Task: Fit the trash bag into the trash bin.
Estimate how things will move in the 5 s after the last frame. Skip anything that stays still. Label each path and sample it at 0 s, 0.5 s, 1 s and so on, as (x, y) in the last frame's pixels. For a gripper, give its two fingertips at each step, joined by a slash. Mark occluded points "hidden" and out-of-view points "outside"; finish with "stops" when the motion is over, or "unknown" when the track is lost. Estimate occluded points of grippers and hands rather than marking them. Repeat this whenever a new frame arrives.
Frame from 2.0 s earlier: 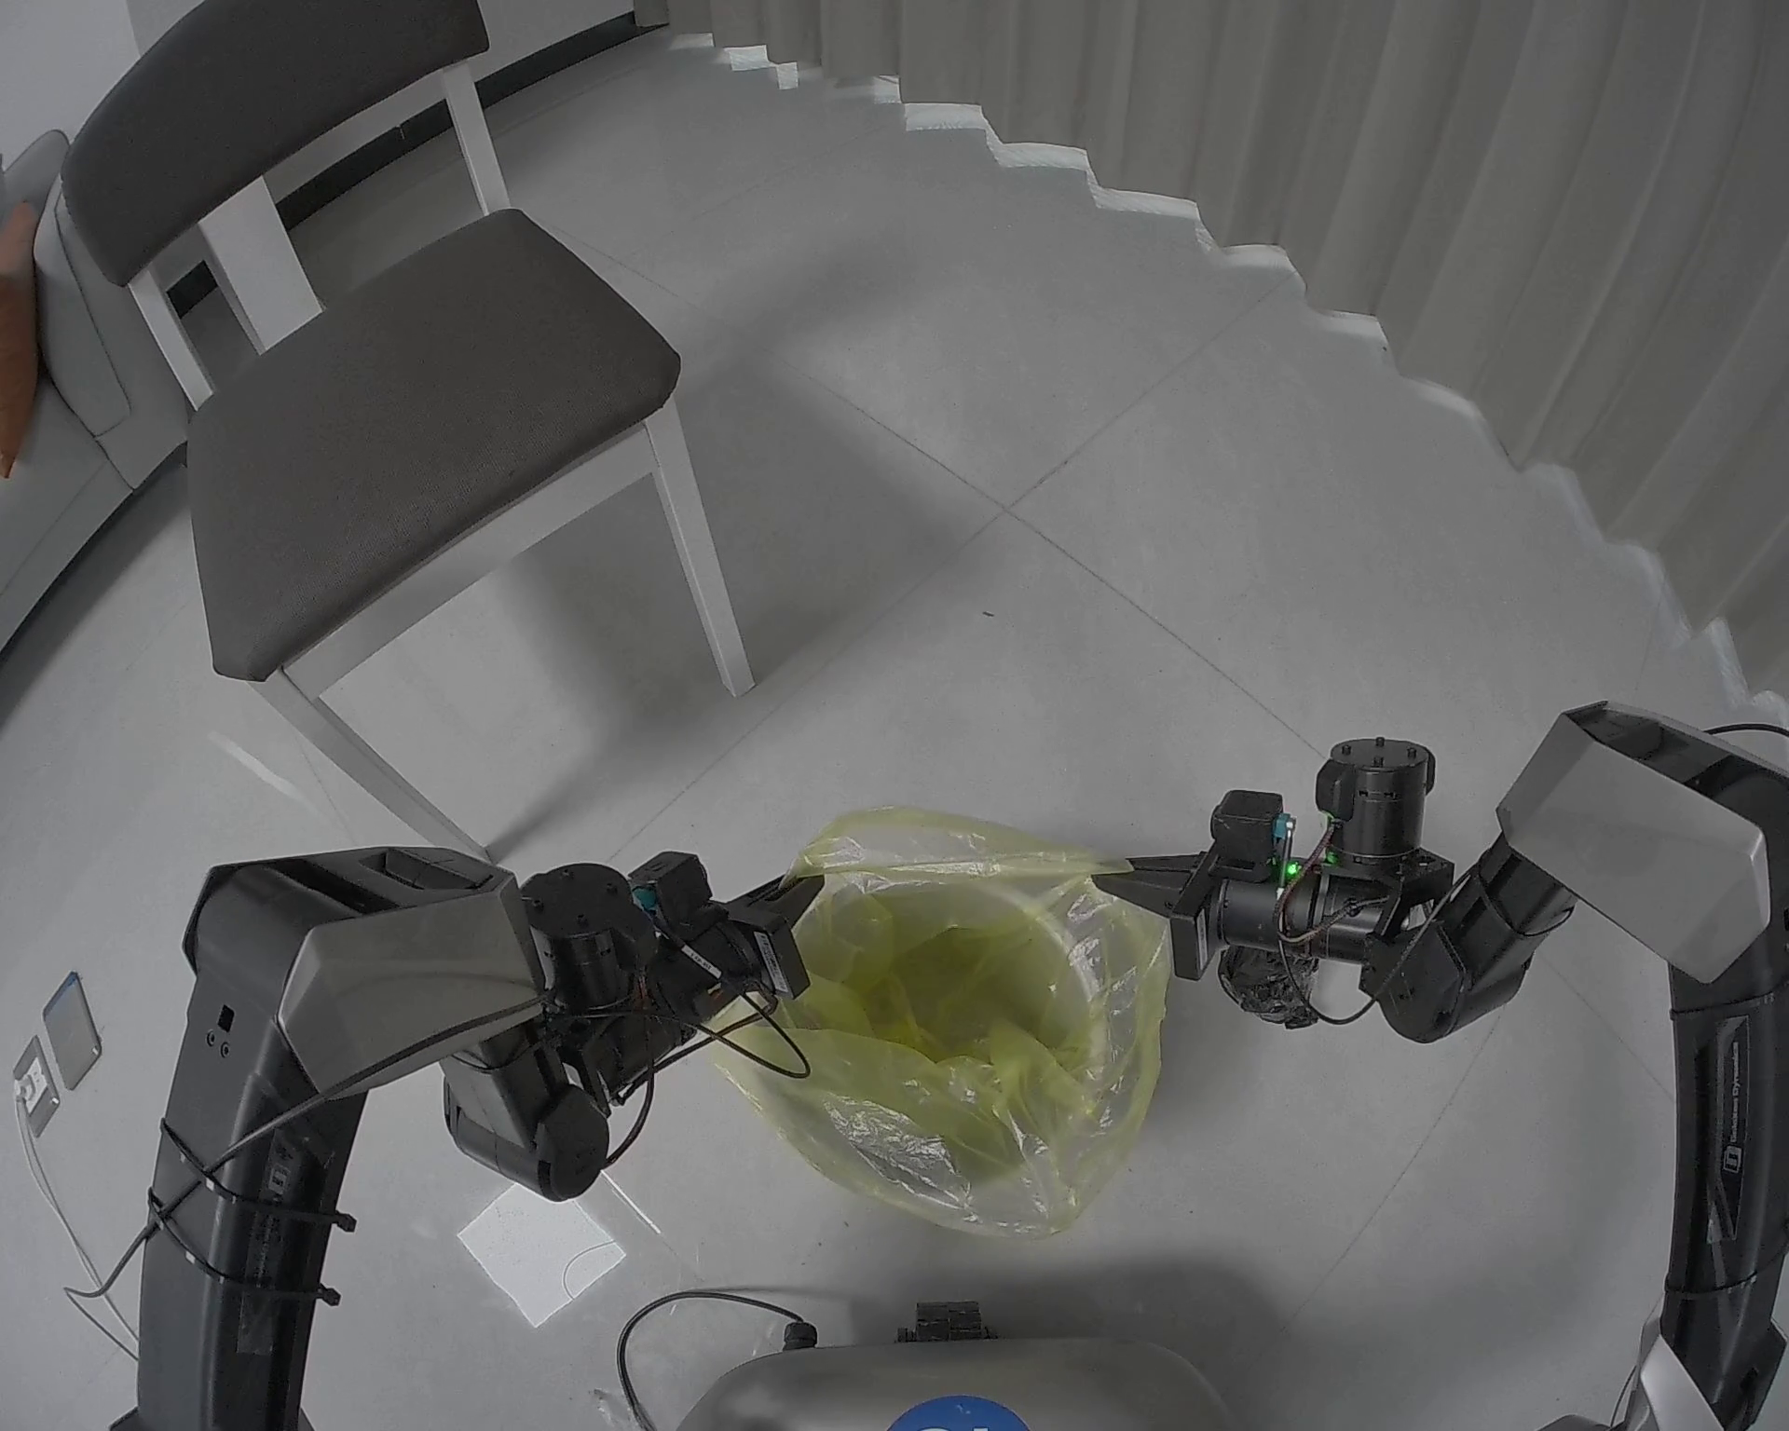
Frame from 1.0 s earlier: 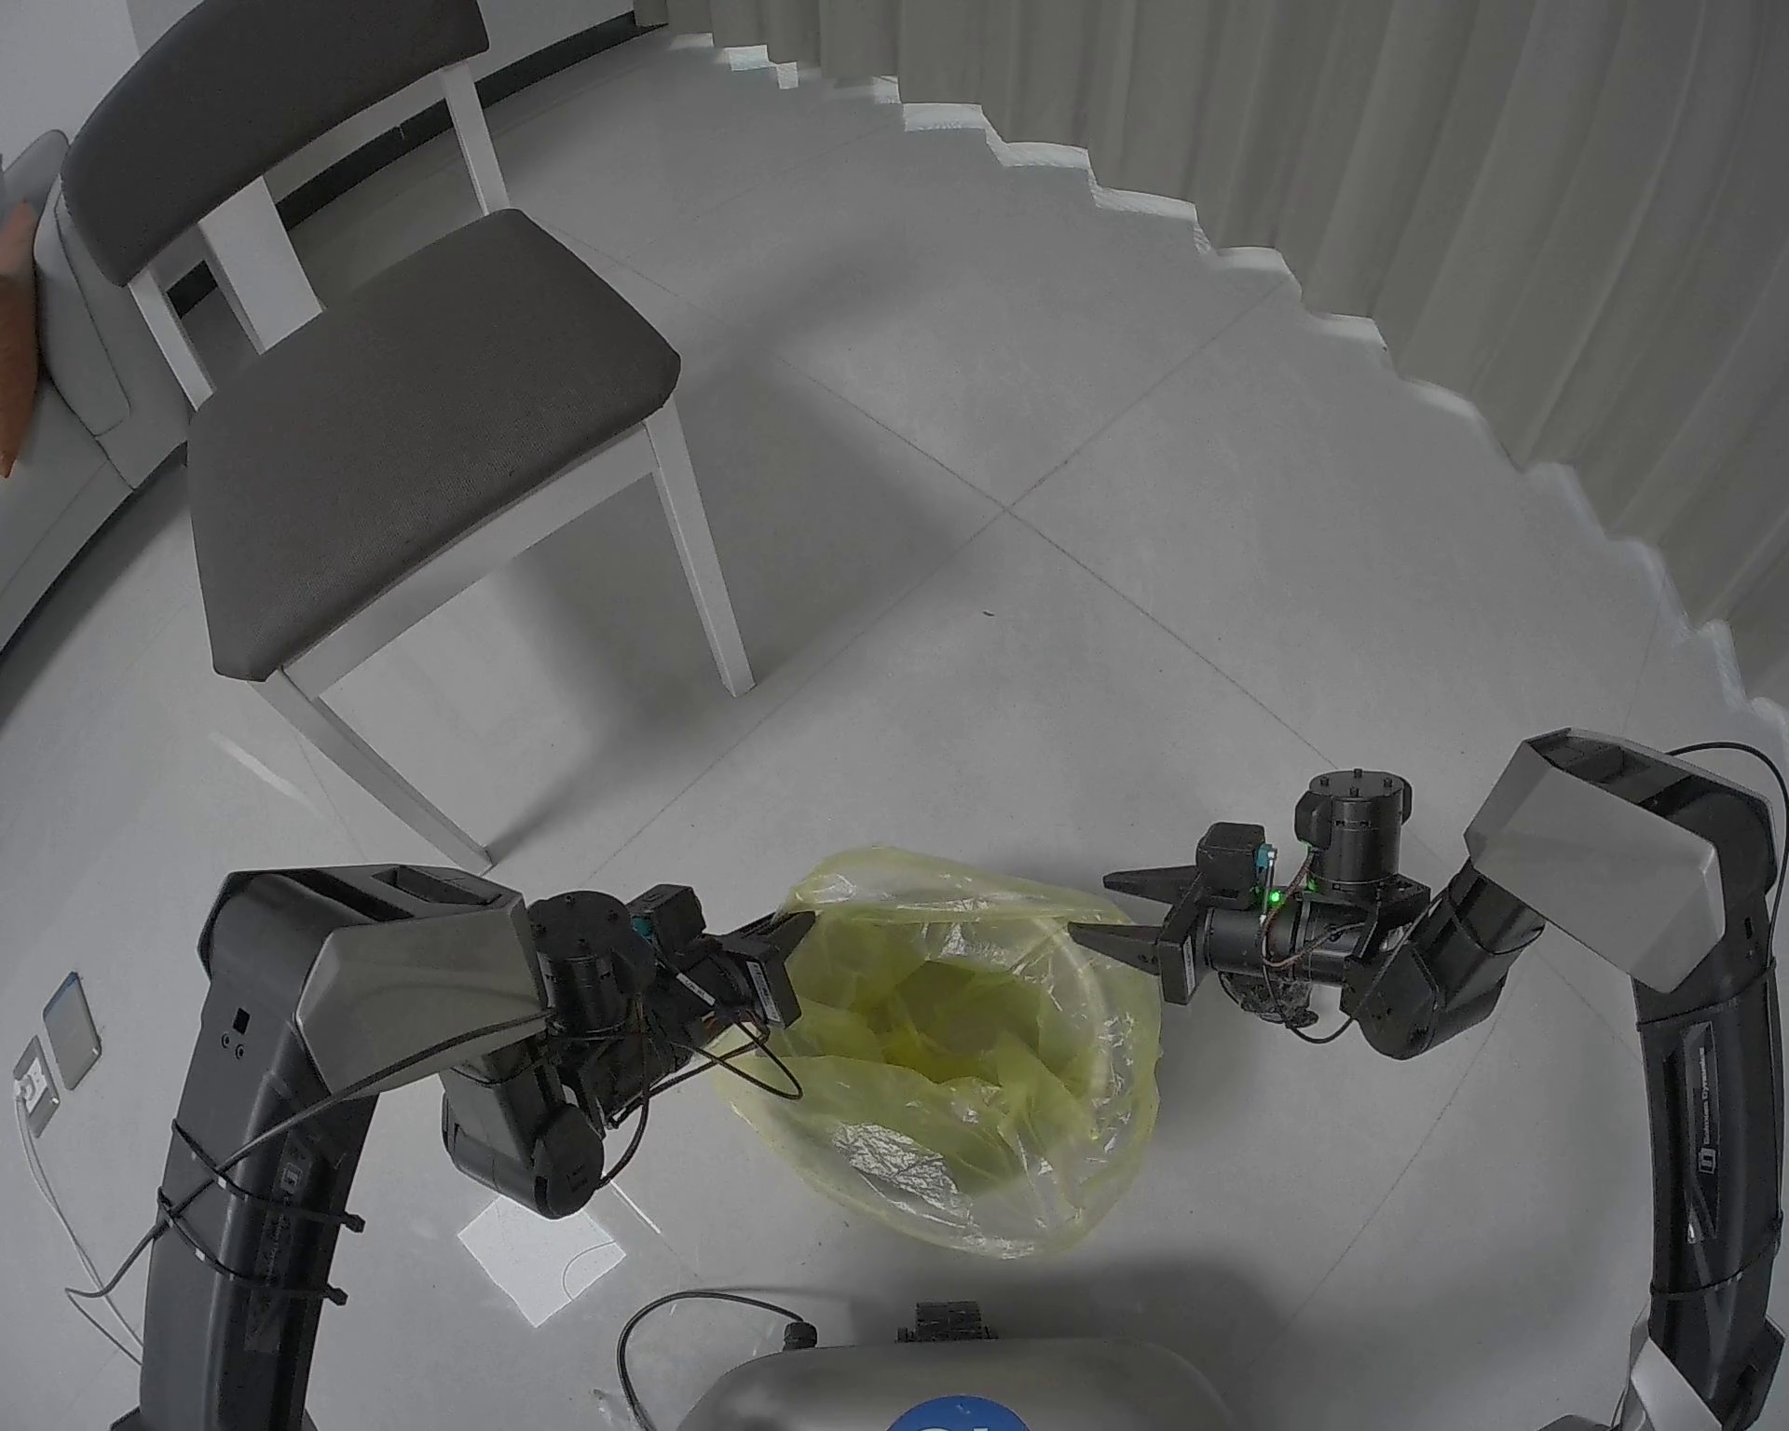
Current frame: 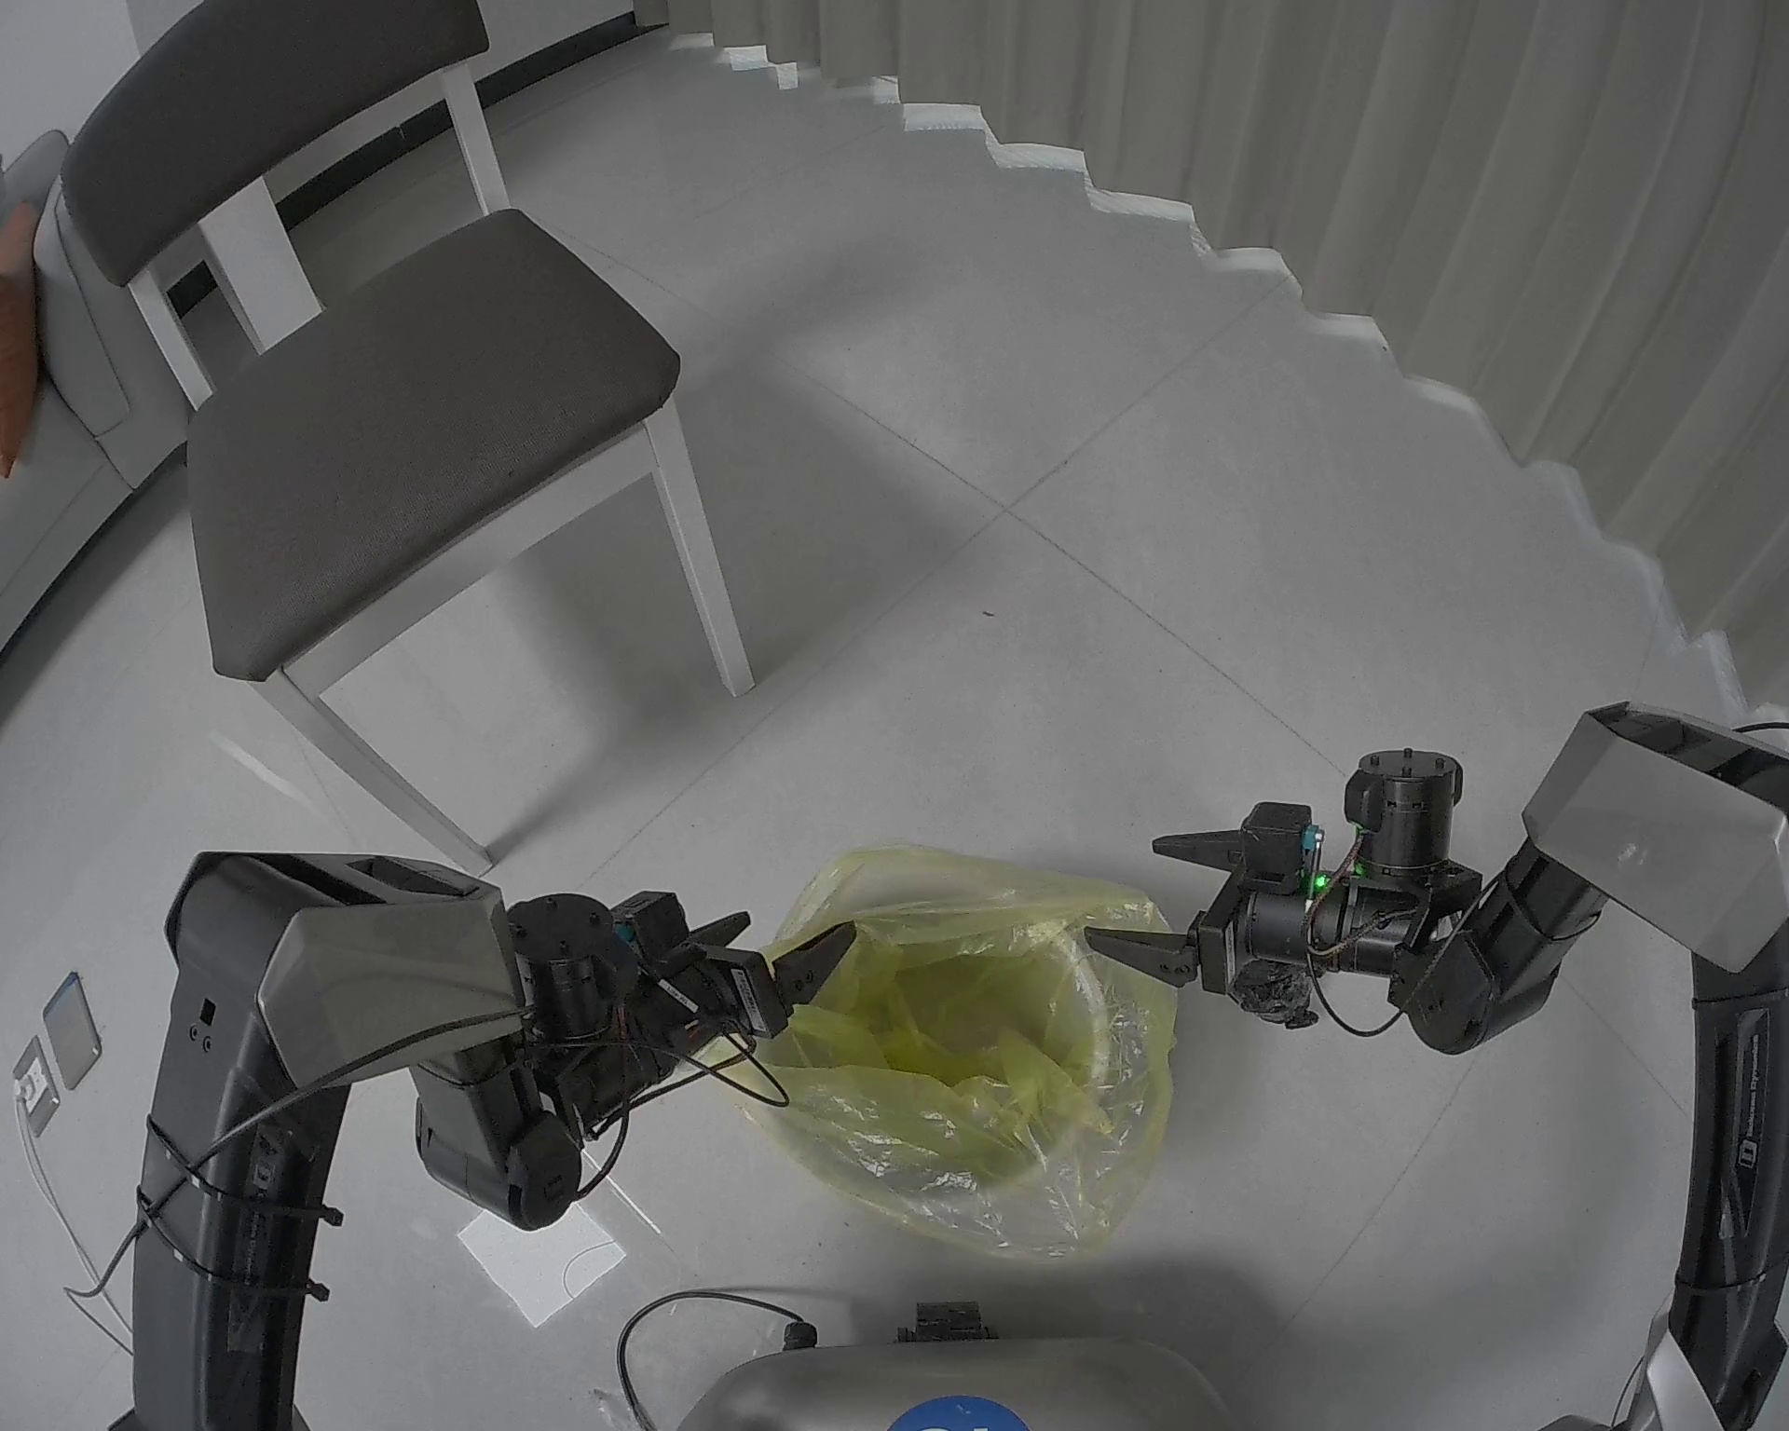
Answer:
yellow trash bag: (956, 1048) (948, 1068) (950, 1012) (949, 1010) (949, 1008) (948, 1006) (942, 1012) (948, 1001) (945, 1006) (922, 1003) (926, 1021)
robot's left gripper: (752, 924)/(855, 936) (726, 944)/(827, 958) (706, 927)/(809, 934) (663, 890)/(771, 893) (662, 995)/(784, 975) (748, 1048)/(884, 1039) (730, 1085)/(868, 1083) (762, 1093)/(898, 1101) (768, 1107)/(903, 1118) (824, 1153)/(831, 1154) (848, 1180)/(856, 1181)
robot's right gripper: (1103, 917)/(1168, 838) (1112, 894)/(1179, 820) (1119, 892)/(1187, 816) (1133, 893)/(1201, 818) (1147, 871)/(1216, 801) (1169, 891)/(1238, 820) (1176, 893)/(1245, 821) (1191, 898)/(1261, 827) stops

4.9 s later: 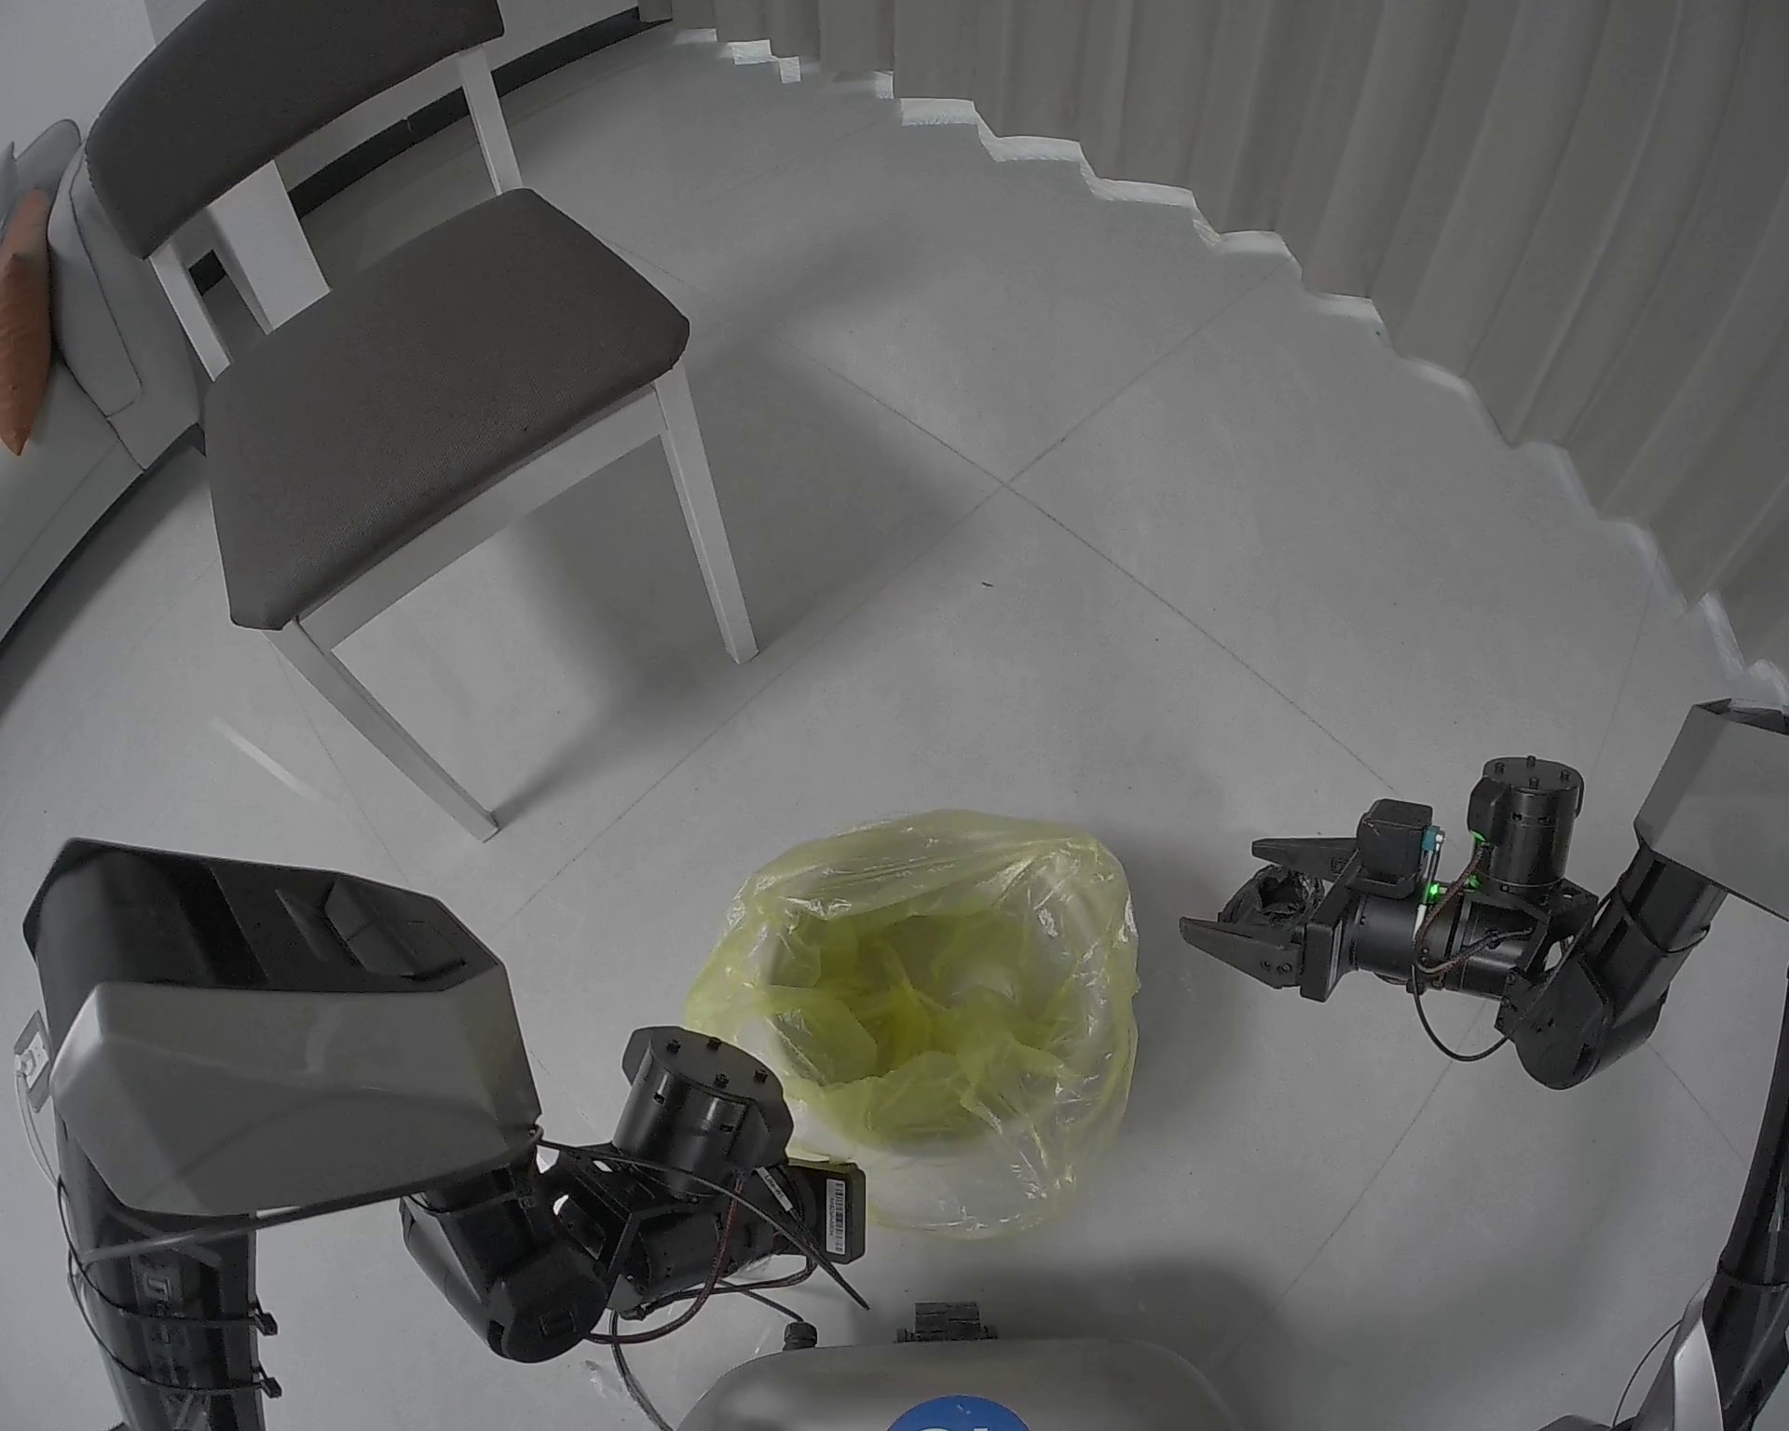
robot's left gripper: (843, 1181)/(850, 1182) (869, 1184)/(876, 1185) (872, 1185)/(879, 1187) (874, 1181)/(881, 1182) (870, 1182)/(877, 1184) (862, 1179)/(869, 1180) (842, 1168)/(848, 1170) (811, 1146)/(817, 1146) (818, 1144)/(824, 1144) (777, 1130)/(881, 1145) (739, 1164)/(859, 1185)
robot's right gripper: (1197, 910)/(1266, 841) (1200, 903)/(1266, 852) (1169, 937)/(1234, 898) (1113, 993)/(1178, 951) (1130, 997)/(1140, 990) (1129, 1007)/(1131, 1006) (1135, 1003)/(1138, 1001) (1130, 993)/(1132, 991) (1117, 1003)/(1151, 983) (1103, 1012)/(1167, 977) (1103, 1011)/(1167, 976)

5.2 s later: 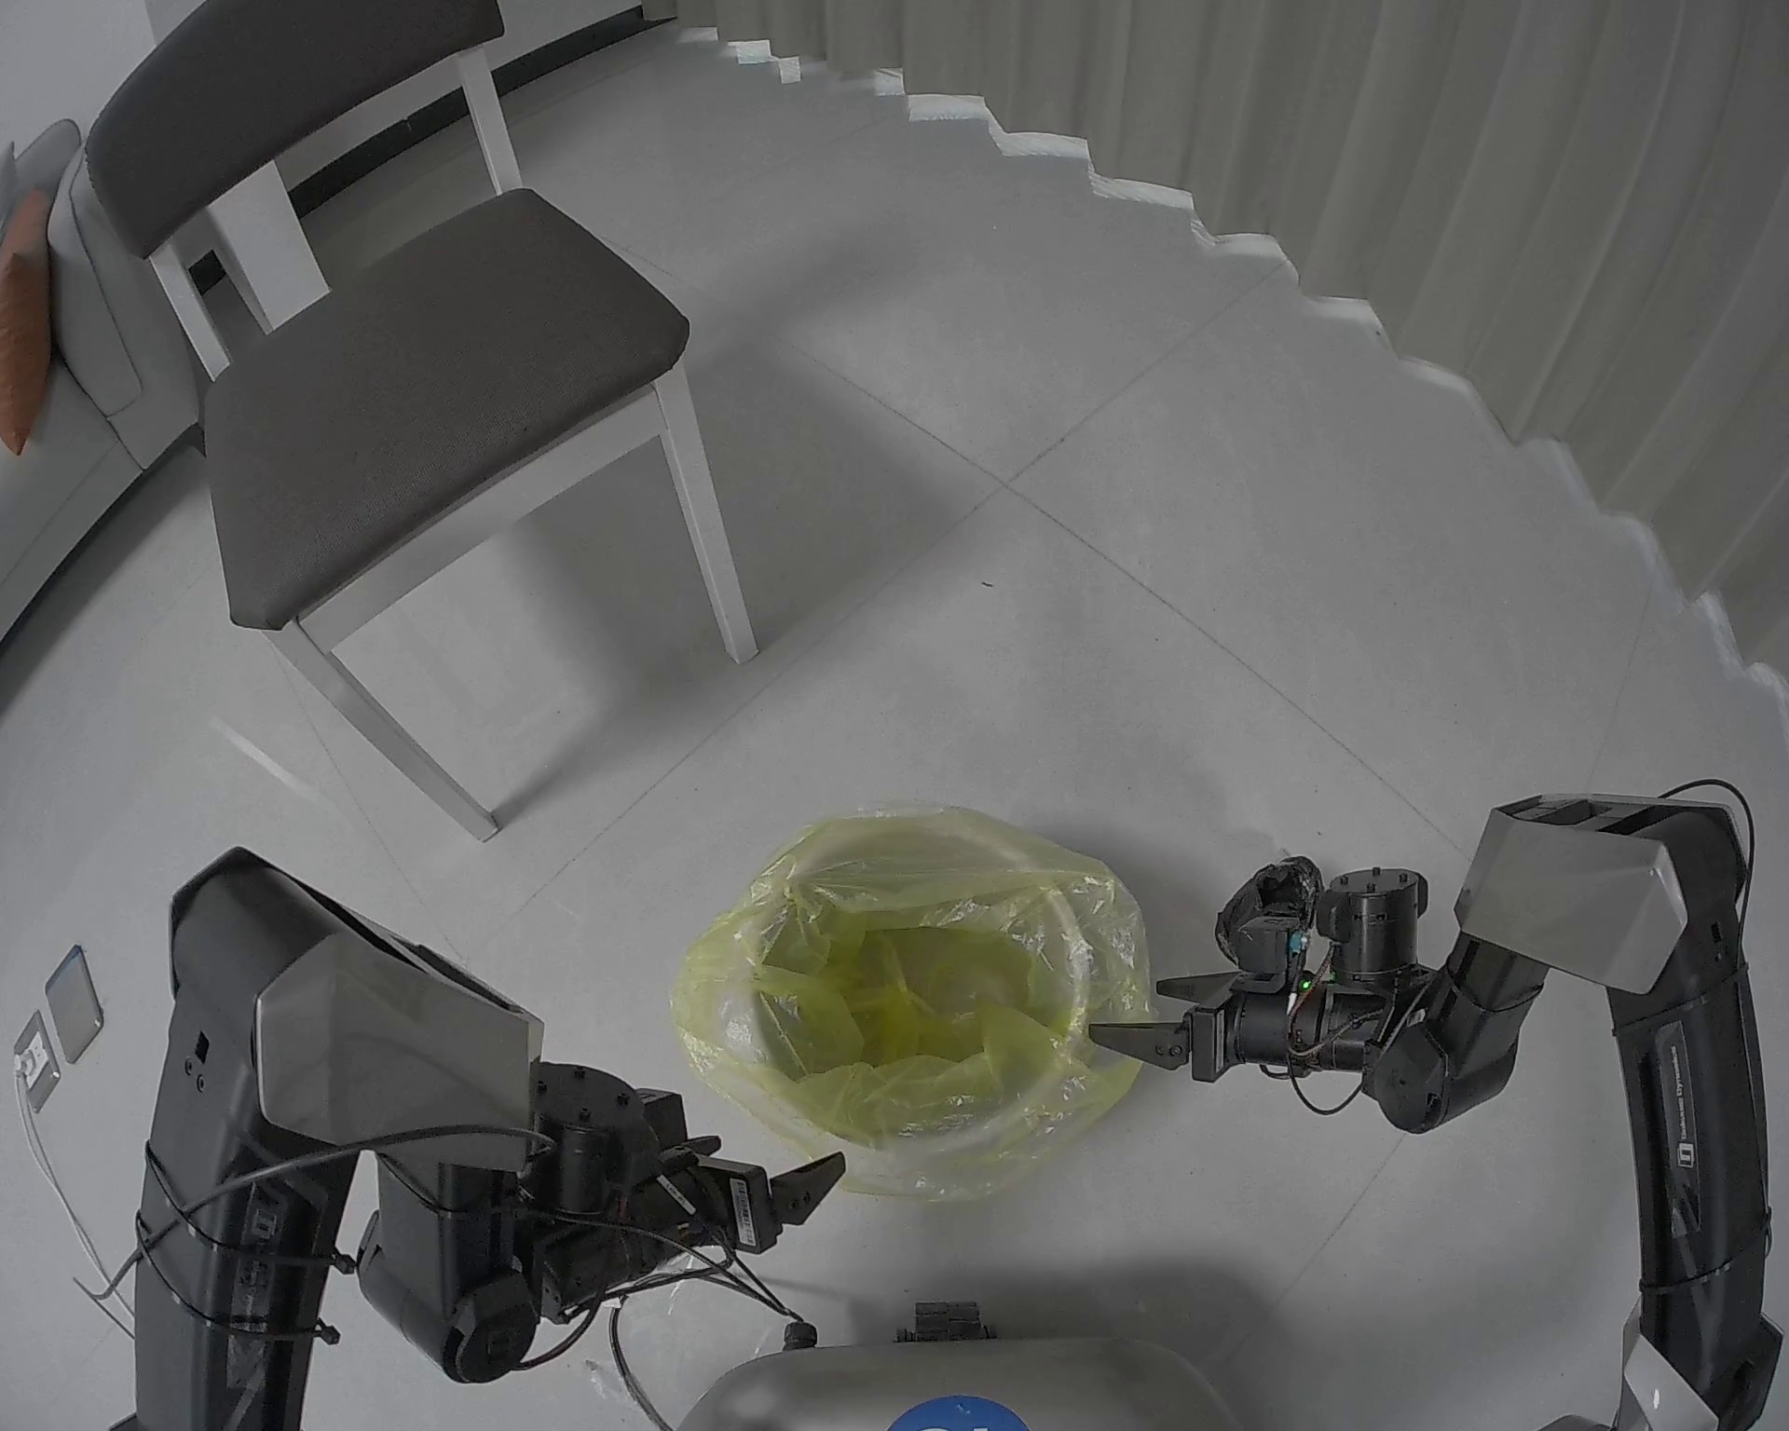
robot's left gripper: (720, 1154)/(839, 1176) (647, 1025)/(763, 1046) (675, 899)/(792, 909) (669, 879)/(783, 885) (713, 889)/(767, 892) (742, 885)/(747, 885) (759, 864)/(764, 864) (764, 845)/(770, 845) (765, 837)/(771, 836) stops
robot's right gripper: (1105, 1015)/(1169, 978) (1140, 984)/(1204, 947) (1177, 916)/(1242, 879) (1185, 859)/(1251, 823) (1183, 853)/(1249, 814) (1181, 846)/(1247, 808) (1163, 821)/(1229, 783) (1083, 828)/(1150, 786) (1062, 884)/(1128, 832) (1088, 845)/(1091, 842) (1085, 828)/(1089, 825)

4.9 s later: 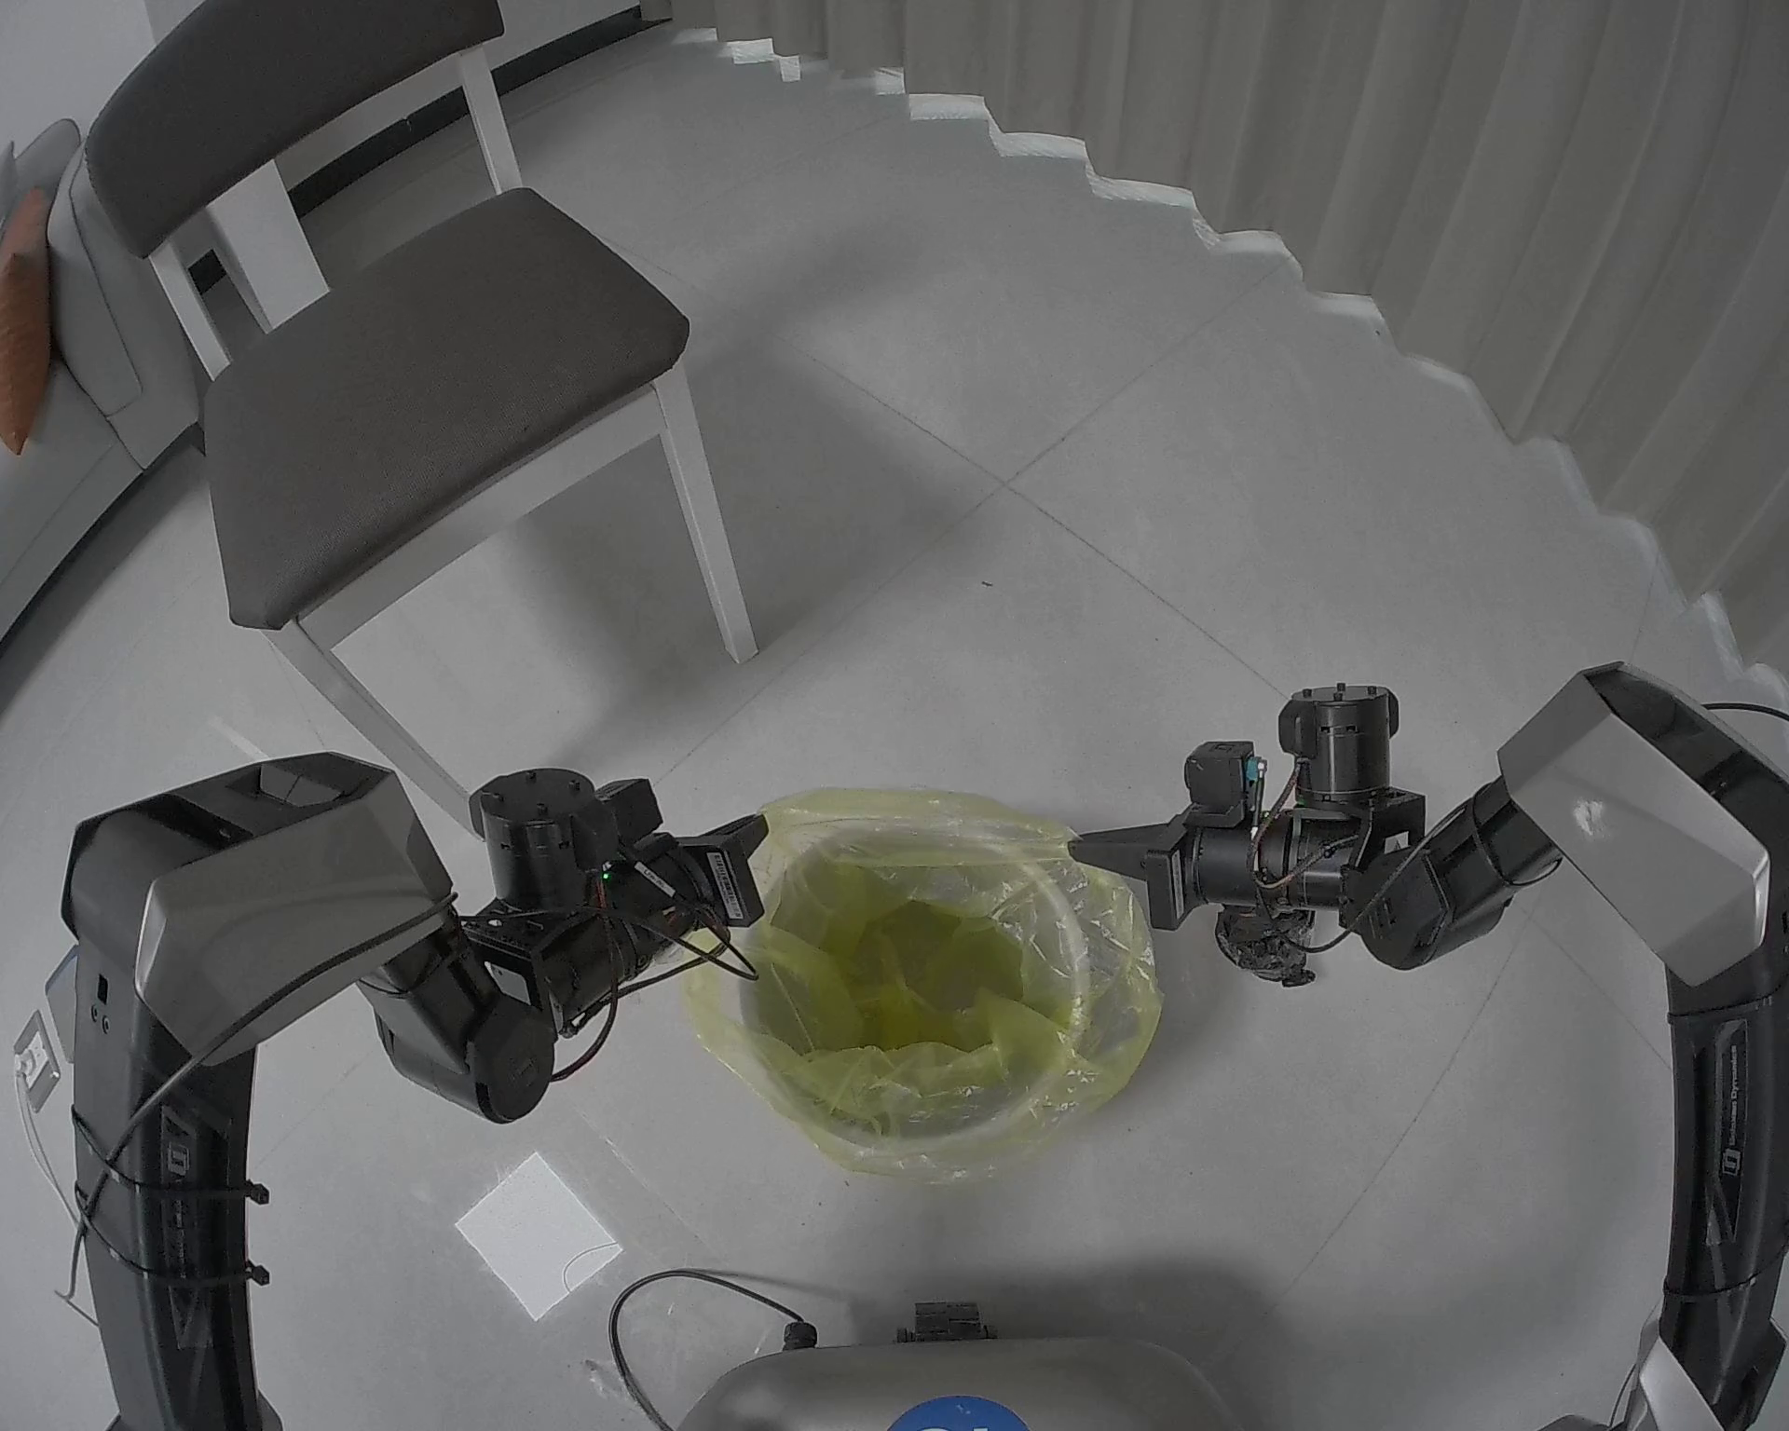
robot's left gripper: (762, 831)/(767, 831) (745, 814)/(751, 814) (748, 849)/(753, 849) (754, 867)/(759, 866) (759, 843)/(764, 842) (739, 820)/(744, 819) (760, 843)/(764, 843) (767, 852)/(775, 851) (688, 854)/(776, 837) (633, 824)/(719, 802) (626, 804)/(713, 782)
robot's right gripper: (1086, 835)/(1089, 832) (1078, 799)/(1081, 796) (1066, 840)/(1069, 838) (1058, 877)/(1061, 875) (1067, 898)/(1070, 896) (1070, 914)/(1073, 912) (1077, 913)/(1079, 911) (1088, 903)/(1091, 901) (1089, 900)/(1092, 897) (1092, 901)/(1108, 889) (1116, 915)/(1180, 871)

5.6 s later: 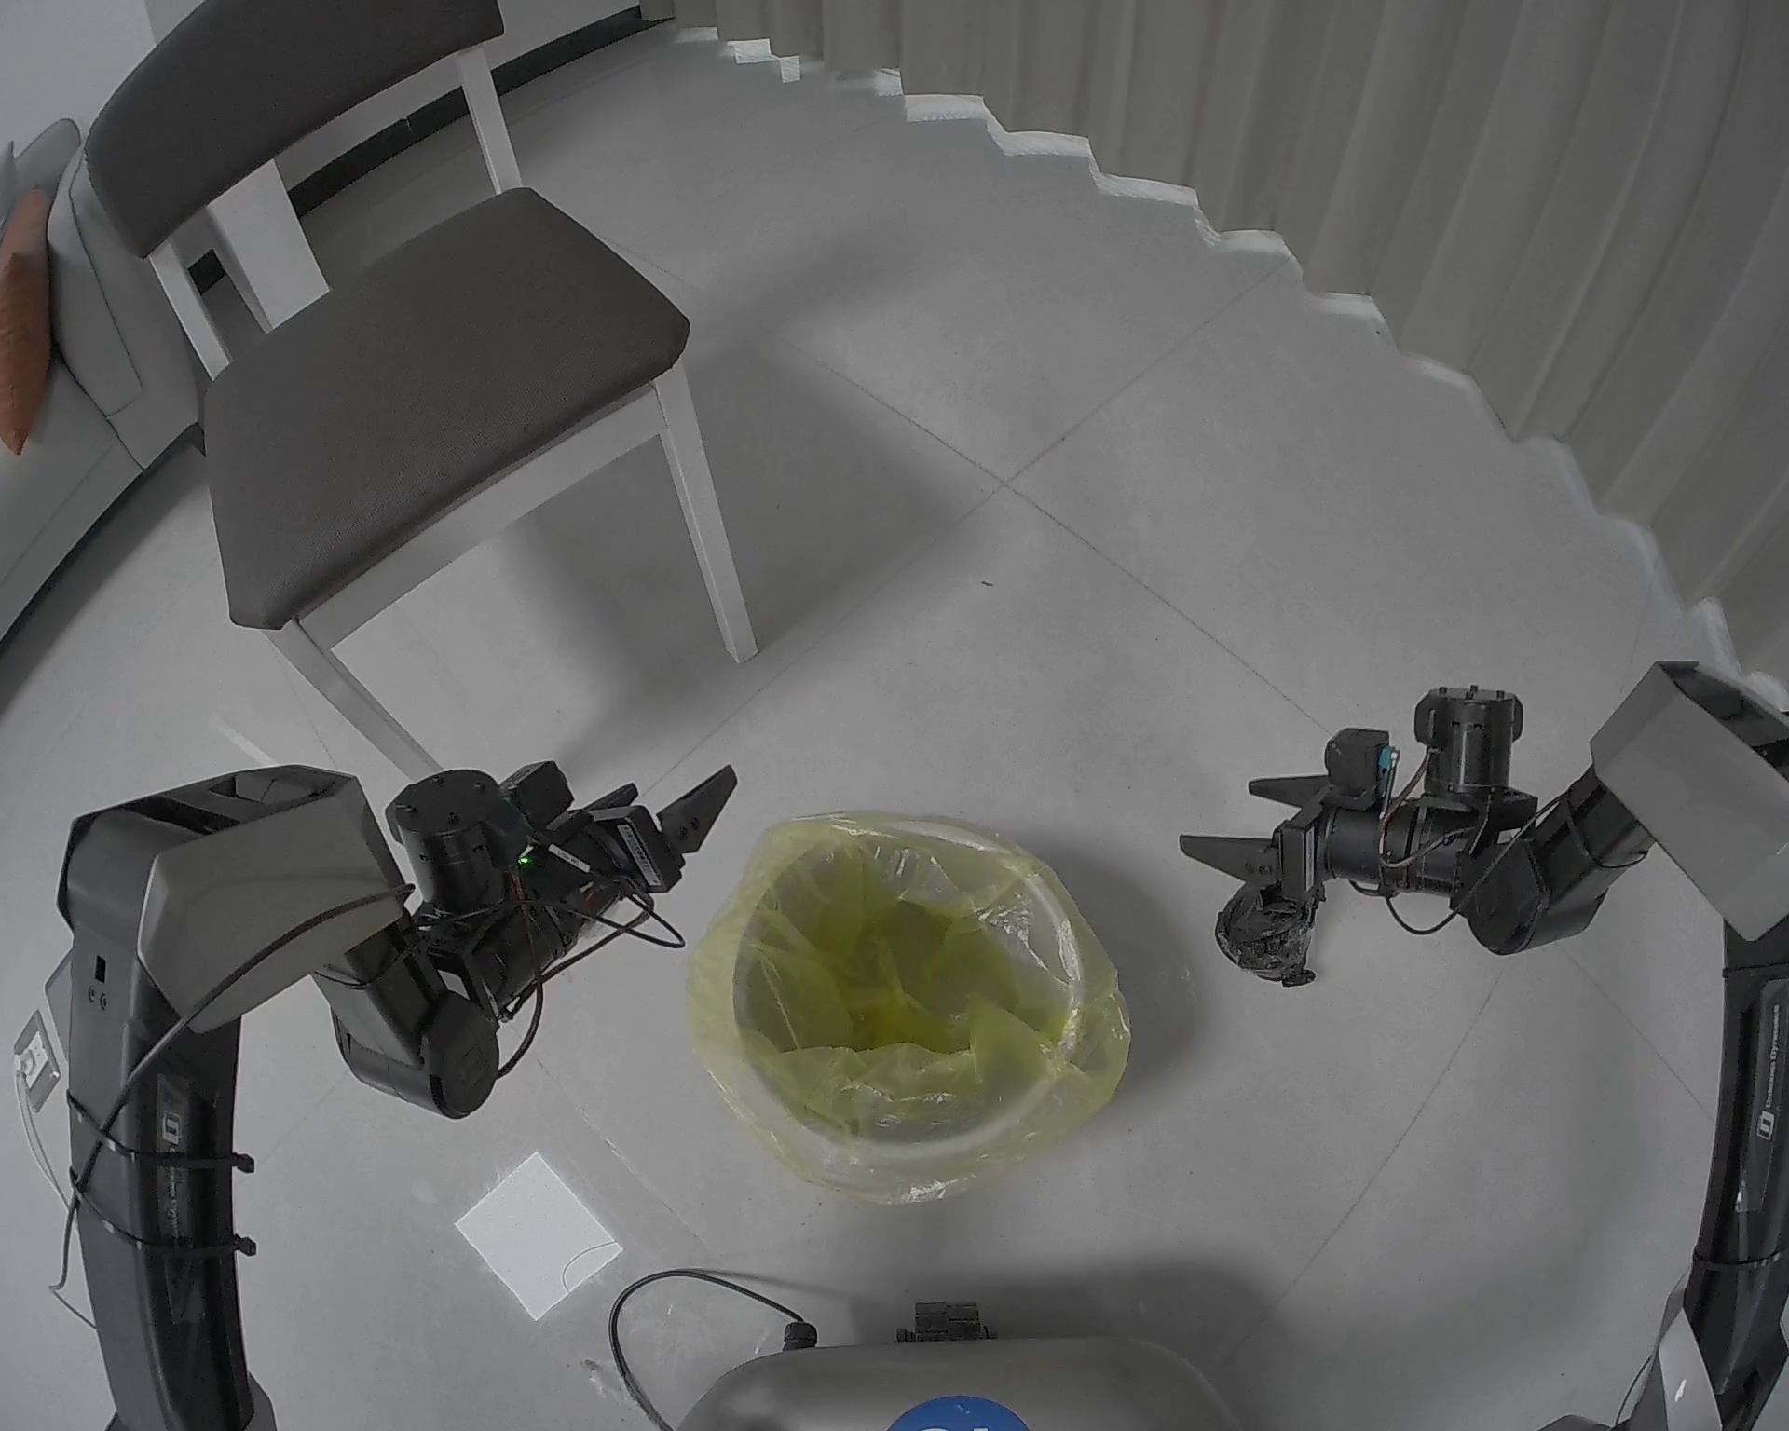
robot's left gripper: (640, 795)/(737, 783) (849, 883)/(970, 898) (924, 960)/(1041, 987) (932, 1044)/(1044, 1076) (943, 1104)/(1056, 1146) (954, 1123)/(1067, 1168) (900, 1041)/(1019, 1081) (784, 867)/(915, 902) (528, 740)/(669, 773) (290, 734)/(417, 759) (129, 901)/(234, 960)
robot's right gripper: (1198, 829)/(1264, 781) (1239, 764)/(1308, 714) (1263, 776)/(1331, 726) (1265, 791)/(1333, 742) (1270, 806)/(1338, 758) (1280, 807)/(1348, 759) (1282, 800)/(1349, 751) (1305, 761)/(1374, 704) (1444, 760)/(1511, 681) (1674, 851)/(1719, 751) (1749, 1196)/outside

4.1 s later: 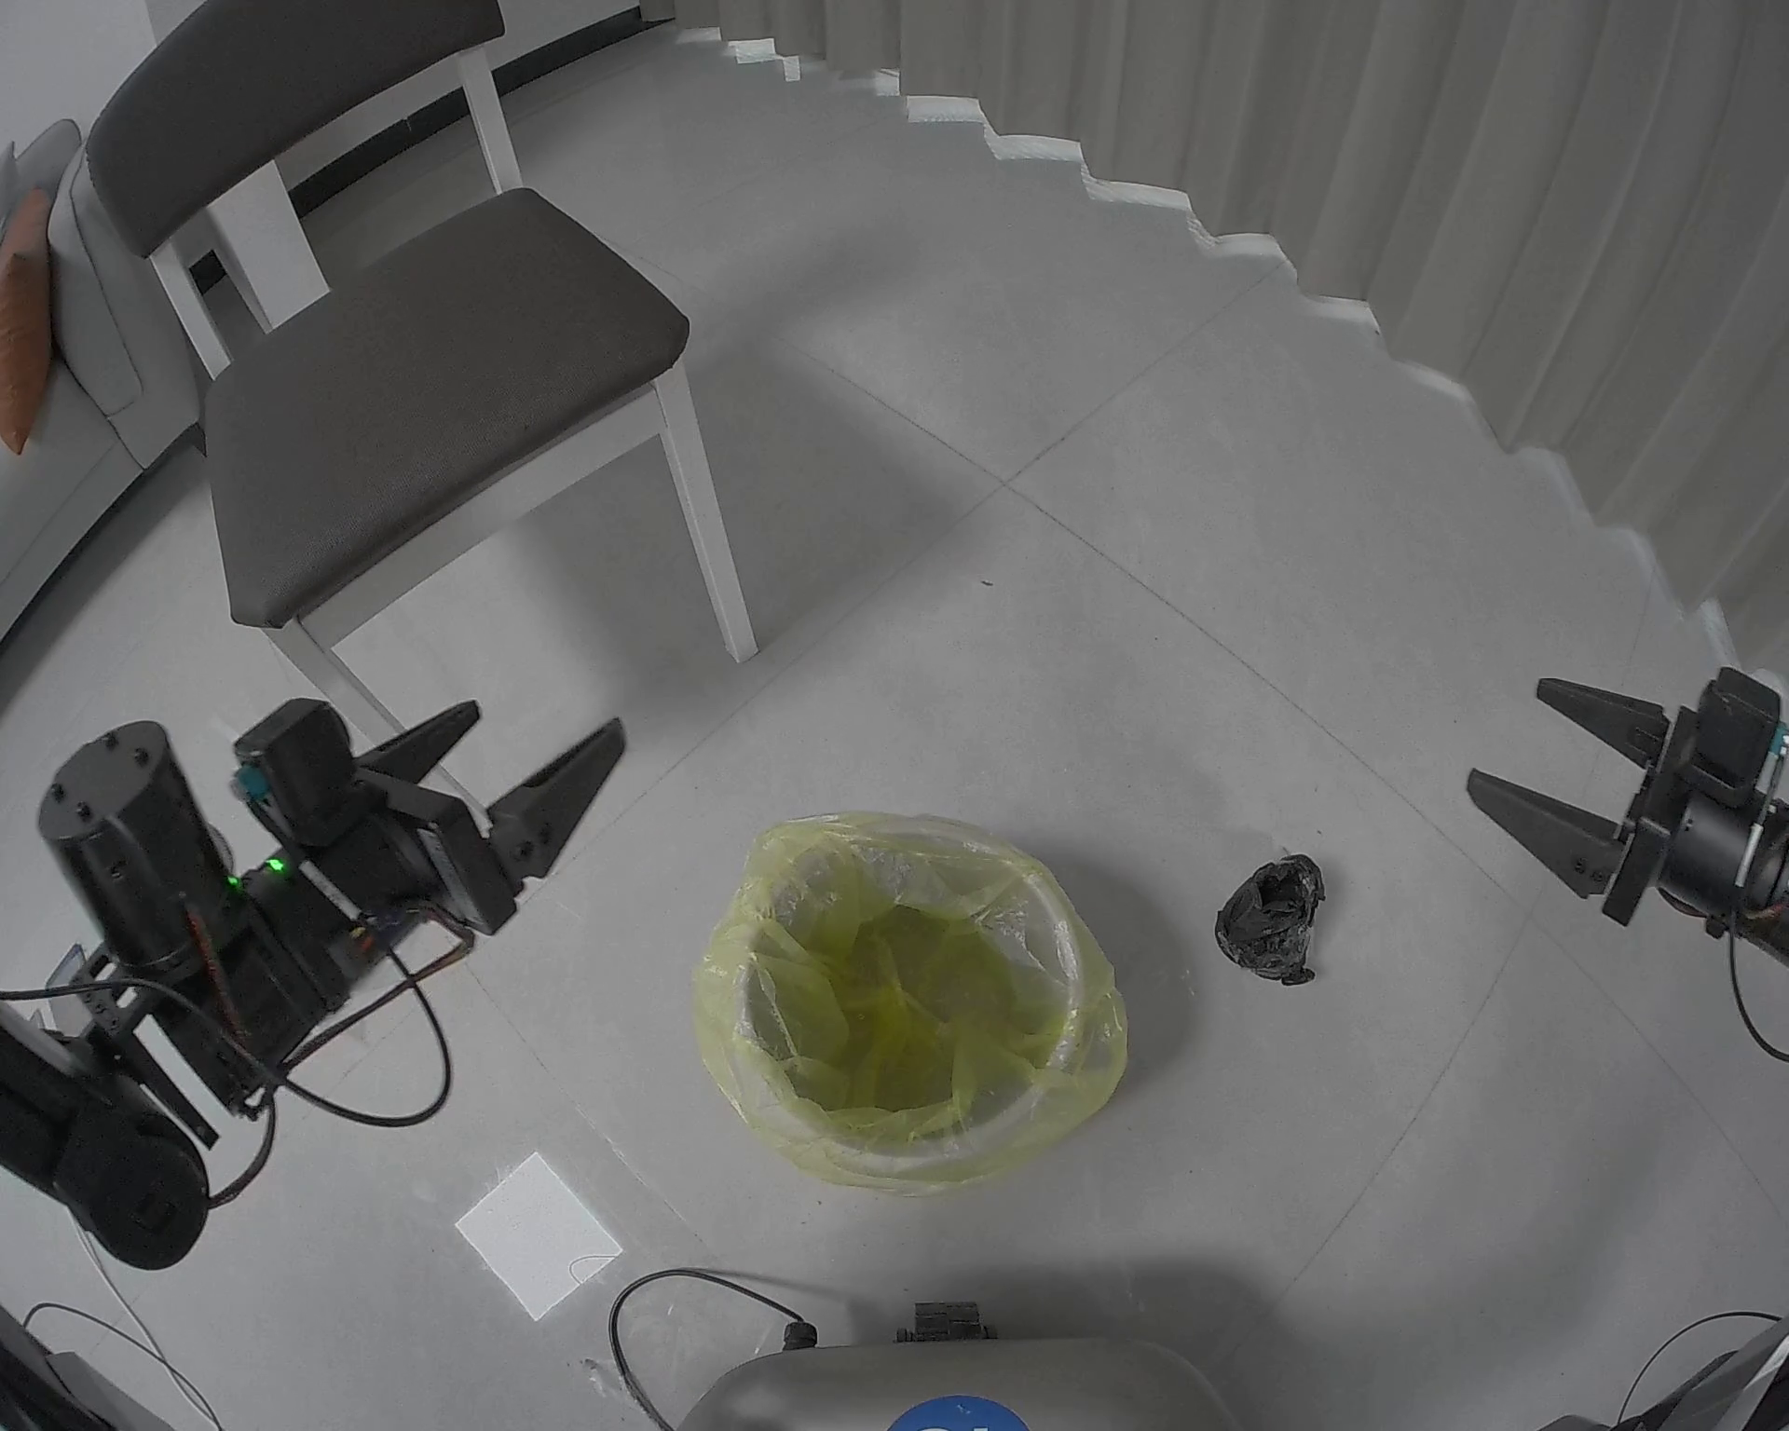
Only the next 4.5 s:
robot's left gripper: (477, 725)/(617, 753) (260, 753)/(384, 780) (100, 946)/(202, 1018) (62, 1143)/(184, 1249) (17, 1176)/(134, 1208) (34, 1186)/(148, 1218) (100, 1208)/(228, 1280) stops
robot's right gripper: (1484, 765)/(1550, 683) (1703, 915)/(1743, 801) (1748, 1223)/outside (1686, 1228)/(1774, 1106) (1713, 1166)/outside (1668, 1220)/(1764, 1127) (1646, 1256)/(1740, 1142) (1711, 1167)/outside (1690, 1189)/(1784, 1129) (1690, 1189)/(1783, 1129)

